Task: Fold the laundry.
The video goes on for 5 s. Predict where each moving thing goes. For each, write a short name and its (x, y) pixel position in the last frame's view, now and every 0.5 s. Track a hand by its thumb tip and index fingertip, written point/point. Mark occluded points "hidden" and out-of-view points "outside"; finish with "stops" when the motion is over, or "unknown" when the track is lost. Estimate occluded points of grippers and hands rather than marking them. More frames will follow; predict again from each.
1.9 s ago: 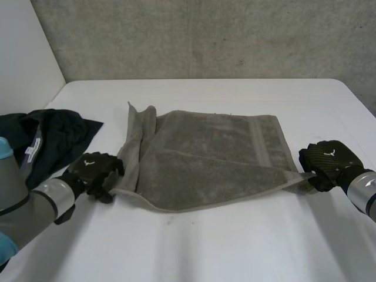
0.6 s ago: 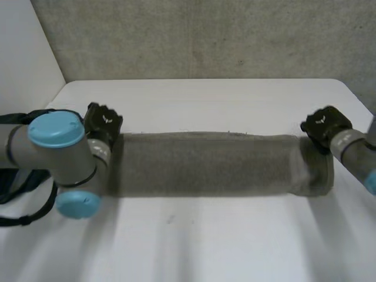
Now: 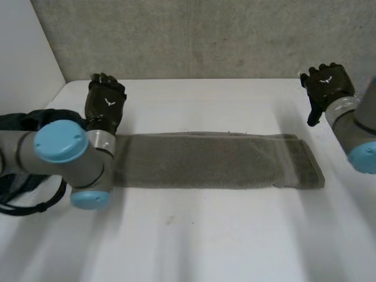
grey towel: (210, 162) (225, 166) (239, 170) (238, 173) (215, 174) (193, 175) (190, 175) (188, 175) (188, 175) (199, 170) (212, 164)
left robot hand: (117, 126)/(124, 90) (115, 142)/(123, 100) (112, 159)/(123, 109) (113, 168)/(125, 114) (120, 166)/(131, 111) (126, 164)/(138, 108) (145, 185)/(154, 132) (163, 193)/(172, 140) (176, 148)/(200, 85) (178, 142)/(205, 78) (177, 147)/(205, 84)
right robot hand: (311, 123)/(303, 78) (308, 126)/(295, 89) (304, 130)/(288, 100) (285, 137)/(267, 112) (244, 151)/(225, 125) (202, 164)/(183, 138) (203, 182)/(188, 148) (207, 197)/(195, 156) (220, 206)/(210, 156) (234, 185)/(227, 145) (248, 156)/(243, 132)

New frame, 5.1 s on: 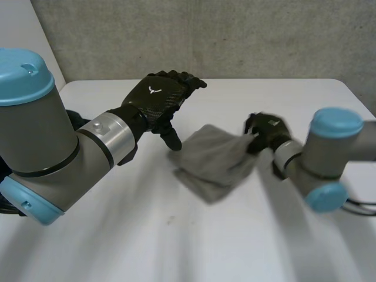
grey towel: (214, 163) (277, 152) (340, 142) (365, 138) (365, 138) (364, 136) (361, 136) (361, 136) hidden (361, 136) (361, 136)
dark green shorts: (39, 148) (39, 148) (39, 148) (39, 148) (39, 148) (39, 148) (39, 148) (39, 148) (40, 147) (60, 147) (148, 173)
left robot hand: (177, 147)/(205, 85) (178, 151)/(205, 90) (178, 154)/(206, 94) (177, 158)/(204, 99) (174, 162)/(201, 104) (172, 164)/(197, 106) (164, 160)/(188, 102) (112, 130)/(127, 77) (23, 119)/(30, 96) (49, 108)/(55, 91) (114, 127)/(128, 82)
right robot hand: (251, 150)/(247, 130) outside outside outside outside outside (374, 127)/(362, 103) outside (230, 198)/(199, 147) (251, 195)/(222, 144) (278, 167)/(256, 113)

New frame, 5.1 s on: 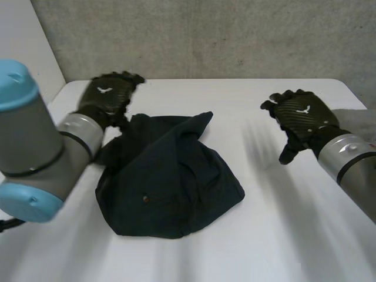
dark green shorts: (165, 179) (166, 179) (177, 181) (188, 182) (195, 182) (196, 180) (191, 176) (189, 178) (188, 66) (193, 107) (213, 155)
left robot hand: (128, 130)/(143, 80) (116, 170)/(126, 146) (123, 166)/(136, 140) (129, 163)/(146, 134) (136, 157)/(153, 126) (145, 146)/(155, 118) (132, 140)/(145, 110) (130, 130)/(143, 106) outside (107, 140)/(115, 115) (119, 179)/(129, 155)
right robot hand: (284, 161)/(263, 106) (233, 189)/(216, 160) (235, 174)/(215, 145) (238, 159)/(214, 130) (243, 152)/(216, 117) (251, 159)/(223, 109) (269, 170)/(240, 125) (230, 175)/(219, 137) outside (253, 119)/(236, 93) (259, 163)/(238, 127)

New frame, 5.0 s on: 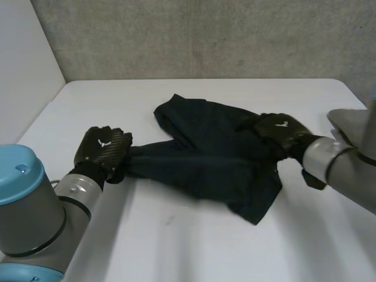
dark green shorts: (213, 155) (210, 152) (208, 149) (206, 144) (204, 140) (202, 148) (201, 164) (197, 183) (192, 195) (192, 193) (192, 192)
left robot hand: (119, 179)/(129, 155) (117, 176)/(126, 154) (113, 174)/(122, 152) (111, 157)/(119, 135) (115, 118)/(123, 95) (118, 138)/(127, 114) (120, 197)/(131, 174) (117, 210)/(131, 180) (115, 174)/(132, 135) (128, 164)/(142, 136) (141, 155)/(153, 136)
right robot hand: (259, 163)/(238, 127) (252, 193)/(237, 156) (246, 199)/(234, 166) (248, 162)/(237, 139) (264, 111)/(251, 88) (269, 125)/(255, 103) (268, 180)/(252, 161) (269, 223)/(251, 205) (271, 236)/(251, 217) (271, 233)/(251, 213) (270, 229)/(250, 209)

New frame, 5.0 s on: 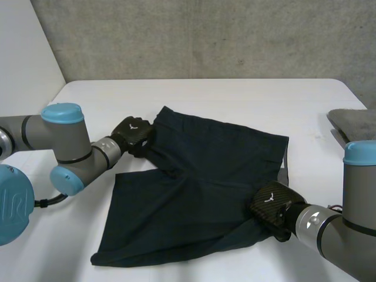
dark green shorts: (192, 192) (192, 192) (192, 191) (192, 190) (190, 187) (190, 182) (198, 191) (215, 195) (224, 177) (246, 179) (260, 183)
left robot hand: (141, 155)/(153, 136) (140, 155)/(152, 134) (143, 156)/(154, 136) (140, 156)/(151, 132) (123, 188)/(138, 149) (113, 241)/(130, 196) (122, 241)/(136, 209) (140, 191)/(152, 158) (153, 141)/(164, 96) (143, 155)/(156, 98) (151, 168)/(166, 110)
right robot hand: (270, 229)/(250, 209) (271, 229)/(252, 209) (272, 228)/(252, 208) (272, 227)/(253, 207) (272, 220)/(254, 198) (277, 209)/(259, 183) (289, 213)/(270, 188) (298, 194)/(279, 171) (295, 174)/(279, 135) (328, 183)/(313, 145) (342, 173)/(325, 145)

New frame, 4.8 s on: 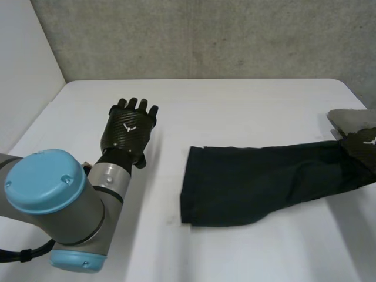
dark green shorts: (268, 182) (247, 184) (227, 187) (216, 188) (212, 190) (209, 190) (206, 189) (203, 188) (238, 168) (295, 140) (337, 72)
left robot hand: (142, 165)/(155, 108) (165, 172)/(181, 113) (189, 178)/(207, 117) (194, 192)/(208, 143) (183, 199)/(195, 161) (178, 189)/(194, 147) (178, 173)/(200, 121) (178, 157)/(206, 95) (178, 162)/(204, 98) (177, 170)/(202, 107) (176, 170)/(201, 107)
right robot hand: (358, 172)/(342, 147) (317, 176)/(299, 141) (276, 180)/(255, 136) (257, 186)/(239, 140) (255, 196)/(239, 151) (250, 204)/(234, 163) (242, 210)/(227, 174) (234, 217)/(220, 185) (268, 178)/(254, 154) (328, 147)/(313, 120) (369, 66)/(358, 41)

